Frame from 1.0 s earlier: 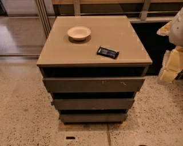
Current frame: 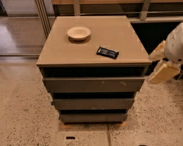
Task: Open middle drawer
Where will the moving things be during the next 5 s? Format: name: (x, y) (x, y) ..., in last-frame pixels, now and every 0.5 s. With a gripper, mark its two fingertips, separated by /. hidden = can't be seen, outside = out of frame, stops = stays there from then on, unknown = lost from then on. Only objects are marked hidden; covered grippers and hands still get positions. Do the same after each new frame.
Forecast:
robot gripper: (149, 58)/(148, 81) (138, 87)/(138, 92) (138, 92)/(138, 95) (133, 99)/(134, 103) (128, 106)/(129, 110) (126, 108)/(126, 111) (123, 109)/(124, 112) (121, 111)/(121, 113) (118, 112)/(118, 114) (115, 107)/(115, 115) (115, 99)/(114, 119)

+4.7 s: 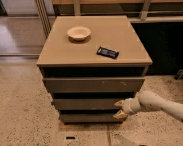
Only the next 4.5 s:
grey middle drawer: (93, 101) (93, 101) (93, 101) (93, 101) (93, 102) (93, 103) (93, 104) (93, 107) (92, 110) (92, 112)
robot gripper: (115, 104)/(114, 116) (116, 97)/(114, 121) (111, 94)/(110, 121) (111, 95)/(110, 121) (111, 96)/(111, 123) (111, 98)/(112, 125) (111, 100)/(113, 126) (112, 105)/(116, 132) (114, 111)/(120, 138) (115, 114)/(123, 142)

